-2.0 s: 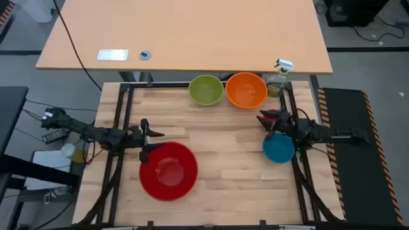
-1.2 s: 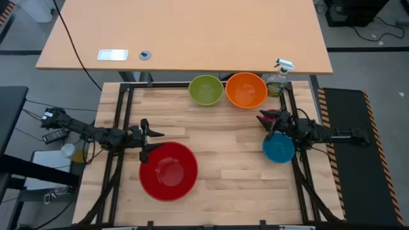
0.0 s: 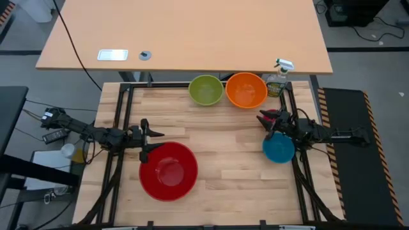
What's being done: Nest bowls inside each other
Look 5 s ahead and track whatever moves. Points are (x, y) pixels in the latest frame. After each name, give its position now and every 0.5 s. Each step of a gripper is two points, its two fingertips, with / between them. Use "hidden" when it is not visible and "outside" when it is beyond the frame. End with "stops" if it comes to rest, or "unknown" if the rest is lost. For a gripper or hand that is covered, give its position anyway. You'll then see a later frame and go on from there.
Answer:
orange bowl: (246, 90) (246, 90) (246, 90) (246, 90) (246, 90) (246, 90) (246, 90) (241, 100) (235, 110) (224, 122) (192, 148)
robot's left gripper: (164, 136)/(164, 144) (164, 136)/(164, 144) (162, 129)/(162, 136) (157, 141)/(153, 149) (157, 124)/(157, 132) (157, 108)/(160, 115) (163, 112)/(165, 120) (166, 113)/(168, 121) stops
robot's right gripper: (257, 115)/(260, 111) (257, 115)/(260, 111) (257, 115)/(260, 111) (260, 111)/(263, 106) (277, 102)/(278, 97) (251, 100)/(255, 96) (239, 109)/(242, 103) (241, 109)/(244, 100) (237, 121)/(237, 120) (219, 144)/(219, 143) (195, 175)/(195, 173)

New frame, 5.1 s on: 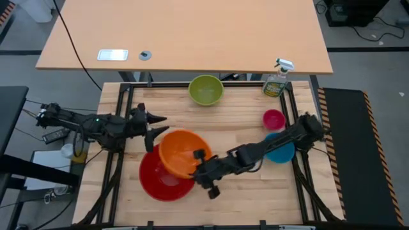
large red bowl: (169, 171) (170, 168) (173, 160) (174, 160) stops
orange bowl: (185, 154) (171, 161) (172, 160) (174, 161) (175, 160) stops
green bowl: (206, 90) (206, 90) (206, 90) (206, 90) (206, 90) (203, 101) (198, 120) (194, 139) (181, 150) (174, 156) (177, 155)
robot's left gripper: (167, 119)/(169, 127) (164, 132)/(164, 142) (165, 133)/(166, 142) (165, 129)/(166, 138) (165, 125)/(167, 133) (166, 125)/(168, 134) (166, 125)/(168, 134) (164, 118)/(167, 127) stops
robot's right gripper: (189, 179)/(189, 178) (179, 183)/(178, 182) (182, 183)/(178, 175) (199, 142)/(198, 133) (210, 108)/(211, 98) (214, 109)/(213, 102) (213, 110)/(213, 109) (196, 155)/(196, 154) (182, 170)/(182, 168) (182, 174)/(179, 170) (185, 174)/(179, 164)

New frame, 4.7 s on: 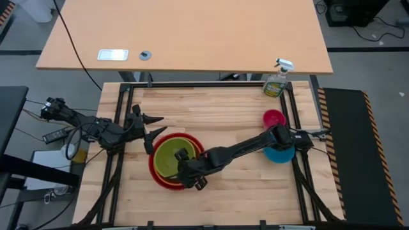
blue bowl: (279, 148) (279, 148) (279, 148) (279, 148) (279, 148) (273, 141) (241, 136) (199, 147) (180, 154) (179, 157) (181, 160)
robot's right gripper: (184, 175)/(180, 168) (195, 165)/(190, 155) (226, 156)/(225, 145) (265, 154)/(270, 146) (264, 159)/(269, 151) (269, 158)/(269, 157) (245, 143)/(245, 143) (199, 166)/(199, 166) (185, 168)/(184, 167) (187, 171)/(186, 169) (187, 173)/(183, 163)

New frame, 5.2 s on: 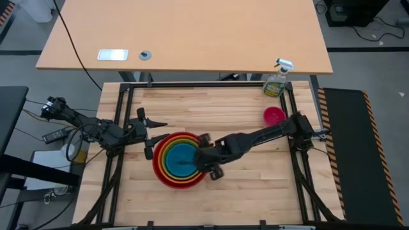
small pink bowl: (275, 117) (275, 117) (275, 117) (271, 117) (246, 121) (213, 142) (191, 156) (181, 162) stops
robot's left gripper: (167, 124)/(170, 134) (167, 124)/(170, 134) (167, 124)/(170, 133) (167, 124)/(170, 133) (167, 124)/(170, 133) (167, 124)/(170, 133) (168, 122)/(170, 131) (167, 123)/(170, 132) (167, 123)/(170, 132) (175, 140)/(175, 150) (189, 152)/(190, 160)
robot's right gripper: (201, 163)/(198, 153) (237, 142)/(237, 134) (262, 123)/(267, 116) (268, 124)/(271, 120) (256, 125)/(256, 124) (210, 151)/(210, 150) (186, 170)/(185, 169) (188, 171)/(186, 166) (194, 161)/(192, 152) (217, 152)/(217, 144) (238, 140)/(240, 132)

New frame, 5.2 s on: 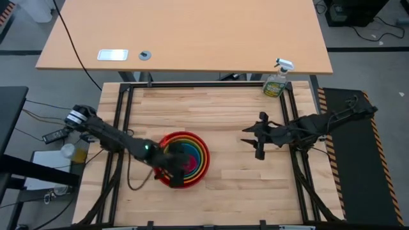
robot's left gripper: (189, 162)/(189, 170) (182, 173)/(183, 181) (183, 168)/(184, 176) (181, 162)/(183, 171) (171, 153)/(172, 162) (166, 140)/(166, 148) (165, 142)/(164, 149) stops
robot's right gripper: (241, 140)/(242, 132) (239, 143)/(240, 135) (240, 149)/(241, 141) (241, 152)/(242, 143) (254, 137)/(254, 130) (269, 127)/(268, 121) (265, 131)/(265, 124) (260, 133)/(260, 127) (263, 128)/(263, 123) (266, 126)/(266, 120) (266, 126)/(266, 120)

